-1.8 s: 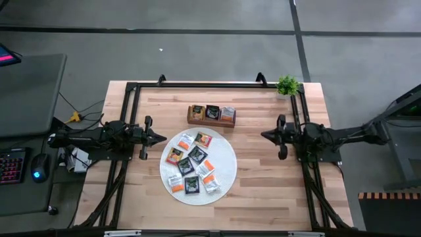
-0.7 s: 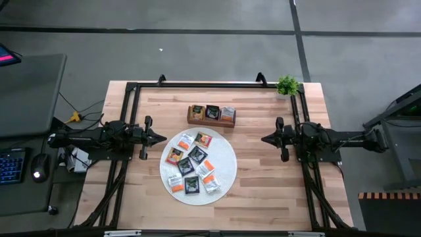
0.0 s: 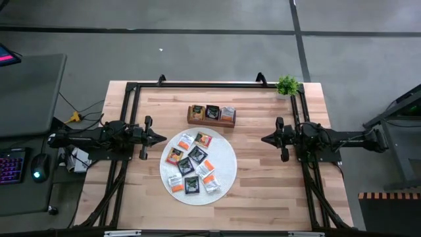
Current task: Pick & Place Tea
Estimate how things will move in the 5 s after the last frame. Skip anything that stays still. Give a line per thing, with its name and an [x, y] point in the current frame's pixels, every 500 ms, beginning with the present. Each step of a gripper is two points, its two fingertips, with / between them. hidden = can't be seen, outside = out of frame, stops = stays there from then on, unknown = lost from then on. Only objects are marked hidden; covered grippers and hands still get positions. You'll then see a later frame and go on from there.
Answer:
robot's left gripper: [167, 139]/[167, 139] [167, 139]/[167, 139] [167, 140]/[167, 140] [164, 125]/[165, 127] [168, 129]/[172, 135] [163, 148]/[168, 152] [167, 146]/[171, 149] [166, 146]/[171, 148] [170, 146]/[176, 148] [170, 146]/[176, 149] [174, 149]/[180, 152]

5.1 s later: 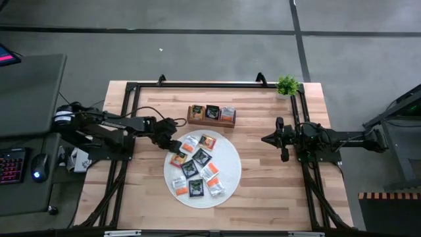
robot's left gripper: [174, 150]/[180, 152] [176, 148]/[181, 151] [175, 149]/[180, 152] [177, 151]/[183, 155] [177, 152]/[183, 155] [180, 154]/[185, 157] stops

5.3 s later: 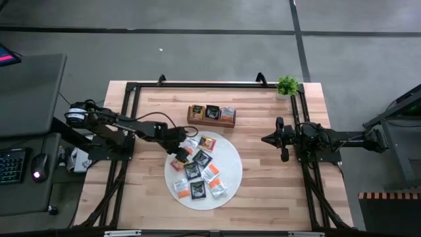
robot's left gripper: [181, 153]/[186, 157] [178, 150]/[183, 155] [178, 150]/[182, 155] [179, 149]/[182, 153] [183, 152]/[184, 152] [181, 152]/[181, 152] [184, 146]/[184, 146] [176, 157]/[178, 159] [175, 152]/[179, 161] [178, 156]/[181, 169] [175, 148]/[181, 163]

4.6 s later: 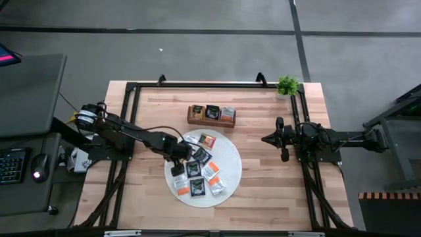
round white placemat: [203, 168] [203, 168] [203, 168] [203, 168] [203, 168] [204, 169] [204, 169] [204, 168] [202, 166] [199, 165] [194, 165]
black tea bag: [193, 169] [193, 169] [193, 169] [193, 169] [194, 169] [195, 170] [195, 170] [195, 169] [193, 167] [189, 165] [184, 164]
black tea bag: [197, 187] [197, 187] [197, 187] [197, 187] [198, 187] [198, 188] [199, 188] [199, 187] [197, 185] [193, 183] [185, 182]
white and orange tea bag: [182, 186] [182, 186] [182, 186] [182, 186] [182, 186] [183, 186] [184, 187] [183, 186] [181, 184] [177, 183] [170, 180]
white and orange tea bag: [210, 170] [210, 170] [210, 170] [210, 170] [211, 171] [212, 171] [212, 171] [212, 170] [209, 168] [206, 167] [200, 167]
white and orange tea bag: [216, 185] [216, 185] [216, 185] [216, 185] [217, 185] [218, 186] [218, 186] [218, 185] [215, 182] [211, 181] [205, 182]
robot's left gripper: [177, 153]/[181, 167] [176, 145]/[182, 160] [176, 144]/[183, 158] [175, 143]/[183, 157] [175, 143]/[183, 157] [175, 146]/[183, 160] [177, 148]/[185, 162] [179, 151]/[184, 162] [178, 154]/[181, 160] [176, 154]/[178, 158] [173, 150]/[175, 154]

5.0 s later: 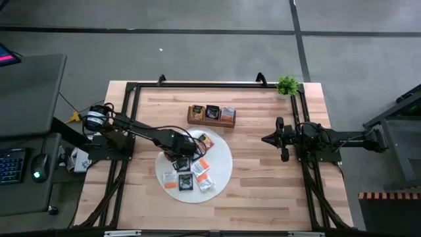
round white placemat: [194, 165] [193, 165] [194, 165] [195, 166] [203, 166] [209, 169] stops
yellow and red tea bag: [173, 154] [173, 153] [173, 154] [175, 152] [183, 146] [188, 143] [189, 141] [195, 127] [197, 115] [197, 112] [197, 111]
yellow and red tea bag: [205, 142] [207, 144] [207, 145] [211, 147] [224, 153] [232, 161] stops
black tea bag: [196, 152] [196, 152] [196, 153] [199, 154] [209, 156] [216, 160] stops
black tea bag: [184, 164] [184, 164] [184, 165] [186, 165] [194, 165] [199, 167] stops
white and orange tea bag: [170, 180] [169, 179] [170, 180] [171, 180] [176, 176] [181, 175] stops
white and orange tea bag: [200, 167] [200, 167] [201, 169] [202, 170] [208, 172] [213, 175] stops
white and orange tea bag: [205, 182] [204, 182] [205, 184] [205, 185] [209, 187] [211, 191] stops
robot's left gripper: [173, 150]/[175, 154] [173, 149]/[175, 153] [174, 150]/[176, 154] [175, 147]/[177, 152] [186, 143]/[188, 148] [197, 141]/[199, 146] [198, 138]/[201, 142] [206, 115]/[209, 118] [198, 104]/[203, 106] stops

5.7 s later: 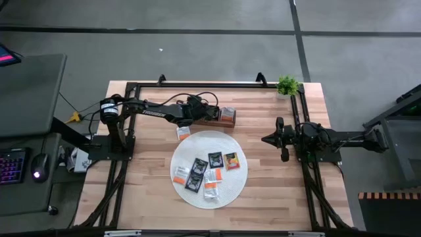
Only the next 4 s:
robot's left gripper: [197, 103]/[201, 105] [195, 102]/[203, 105] [193, 102]/[205, 105] [191, 100]/[205, 105] [186, 98]/[200, 104] [178, 123]/[190, 125] [170, 132]/[182, 130] [176, 133]/[186, 130] [178, 133]/[189, 129]

